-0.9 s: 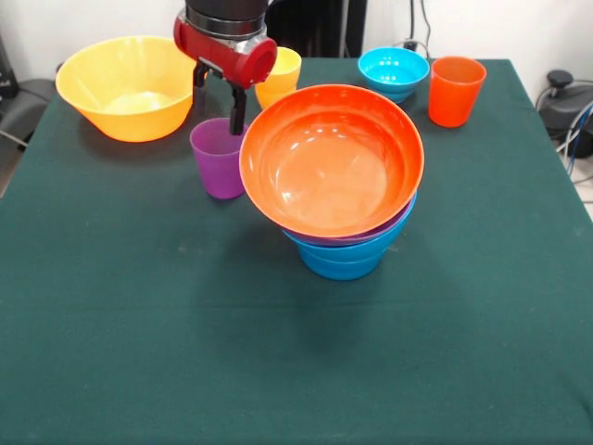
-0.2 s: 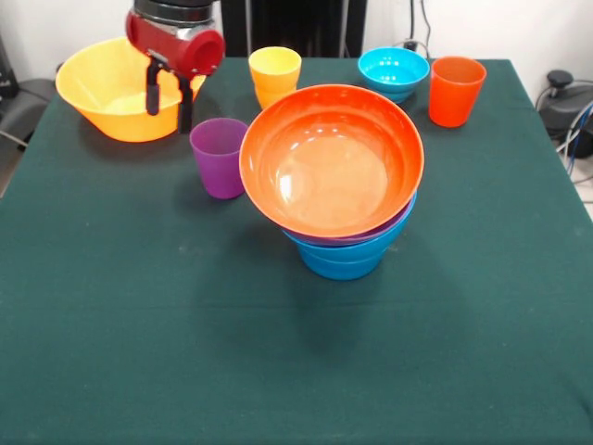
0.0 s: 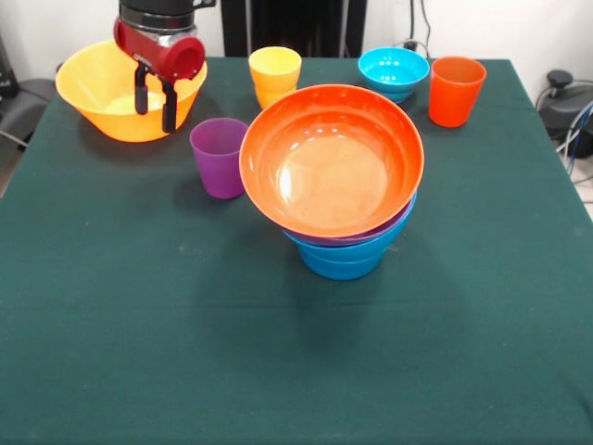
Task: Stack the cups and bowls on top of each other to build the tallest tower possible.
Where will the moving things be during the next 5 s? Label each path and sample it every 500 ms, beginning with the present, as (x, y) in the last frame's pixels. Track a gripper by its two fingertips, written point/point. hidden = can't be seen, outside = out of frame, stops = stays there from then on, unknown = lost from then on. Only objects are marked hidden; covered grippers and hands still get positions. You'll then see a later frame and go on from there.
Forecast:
large yellow bowl: (132, 88) (127, 60) (119, 46) (101, 56) (93, 60) (93, 60) (93, 60) (95, 60) (98, 75) (94, 74) (79, 49)
gripper: (167, 130)/(147, 115) (179, 132)/(160, 119) (187, 123)/(169, 110) (179, 95)/(162, 82) (160, 54)/(143, 40) (142, 34)/(126, 20) (161, 52)/(143, 39) (183, 72)/(164, 62) (179, 67)/(160, 58) (173, 65)/(154, 55) (150, 58)/(147, 57)

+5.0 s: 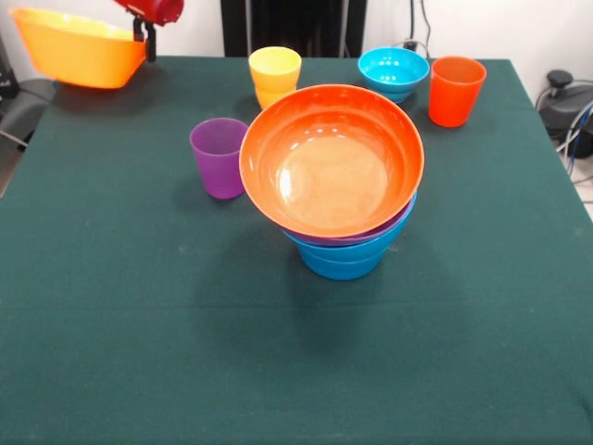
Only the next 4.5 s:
large yellow bowl: (79, 49) (73, 53) (65, 55) (44, 33) (48, 4) (83, 2) hidden (146, 1) (190, 11) (199, 30)
gripper: (151, 59)/(148, 57) (143, 55)/(140, 54) (119, 44)/(119, 44) (83, 12)/(83, 12) outside outside outside outside outside outside

